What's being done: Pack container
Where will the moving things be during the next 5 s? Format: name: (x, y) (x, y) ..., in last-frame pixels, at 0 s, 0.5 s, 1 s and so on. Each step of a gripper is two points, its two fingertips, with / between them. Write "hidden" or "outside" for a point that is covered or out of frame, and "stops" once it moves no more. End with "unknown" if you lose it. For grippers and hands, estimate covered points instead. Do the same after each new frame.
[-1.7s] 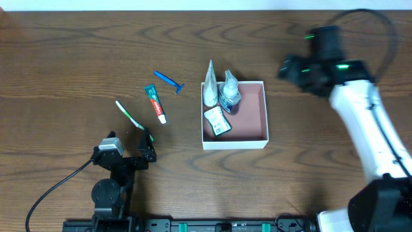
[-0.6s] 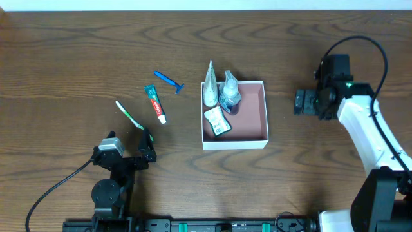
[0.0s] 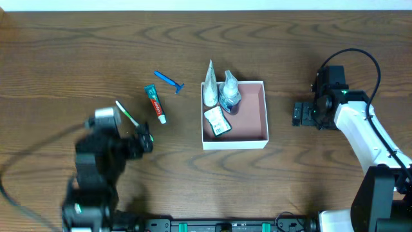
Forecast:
teal and red toothpaste tube: (155, 103) (155, 103) (155, 103) (155, 103) (153, 100) (149, 97) hidden hidden hidden hidden hidden
left gripper: (108, 124)/(145, 122) (125, 112)/(155, 107) (137, 108)/(160, 102) (145, 108)/(162, 102) (147, 103)/(158, 100) (145, 99)/(154, 97) (183, 105)/(192, 104) (221, 112)/(229, 112) (252, 117)/(259, 118) stops

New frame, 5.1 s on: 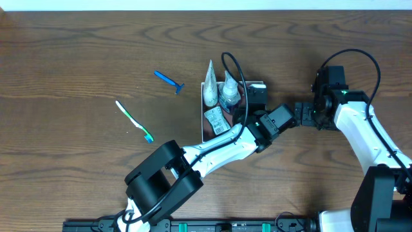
green and white toothbrush: (135, 121) (135, 121) (135, 121) (135, 121) (135, 121) (135, 121) (137, 117) (143, 116) (176, 91) (214, 82) (251, 90)
left gripper: (248, 117)/(261, 117) (202, 120)/(216, 122) (156, 116)/(172, 120) (130, 114)/(146, 118) (135, 124)/(148, 128) (138, 126)/(146, 129) (139, 123)/(144, 124) (143, 122)/(147, 122) (174, 106)/(179, 106) (210, 100)/(215, 100) (245, 104)/(250, 105)

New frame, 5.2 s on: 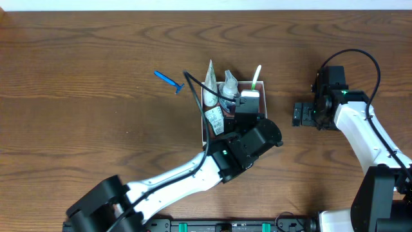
green and white toothbrush: (252, 92) (251, 97) (250, 97) (251, 85) (250, 82) (250, 86) (252, 88) (252, 92) (251, 96) (249, 105) (248, 114)
left gripper: (246, 105)/(250, 106) (244, 108)/(249, 109) (243, 107)/(248, 109) (244, 98)/(248, 99) (242, 95)/(247, 96) (243, 97)/(248, 99) (247, 100)/(251, 101) (248, 103)/(253, 103) (248, 106)/(253, 106) (247, 110)/(253, 110) (245, 109)/(256, 108)

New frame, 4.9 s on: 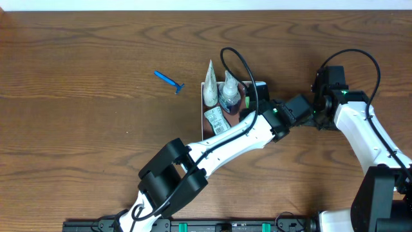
left gripper: (245, 111)/(256, 110) (242, 99)/(254, 100) (209, 84)/(222, 86) (176, 69)/(189, 72) (162, 78)/(176, 74) (163, 85)/(175, 79) (166, 85)/(174, 81) (167, 78)/(171, 76) (208, 84)/(213, 83) (243, 93)/(248, 93) (251, 101)/(256, 101)

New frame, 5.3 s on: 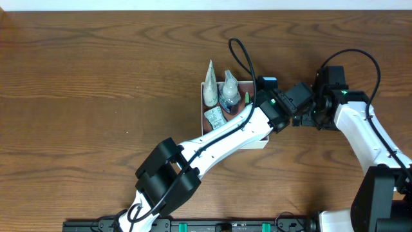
left gripper: (256, 106)/(260, 106) (254, 108)/(261, 108) (220, 112)/(230, 112) (148, 119)/(162, 121) (147, 138)/(164, 137) (106, 139)/(131, 126) (75, 141)/(103, 118) (83, 143)/(104, 121) (94, 138)/(116, 121) (96, 138)/(123, 123) (96, 137)/(126, 124)

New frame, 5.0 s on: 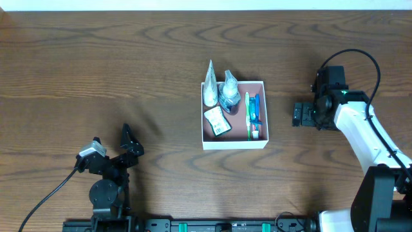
right gripper: (294, 123)/(295, 104) (294, 123)/(295, 104) (305, 121)/(308, 100) (322, 97)/(360, 94) (313, 107)/(356, 107) (298, 126)/(336, 124) (294, 130)/(333, 127) stops

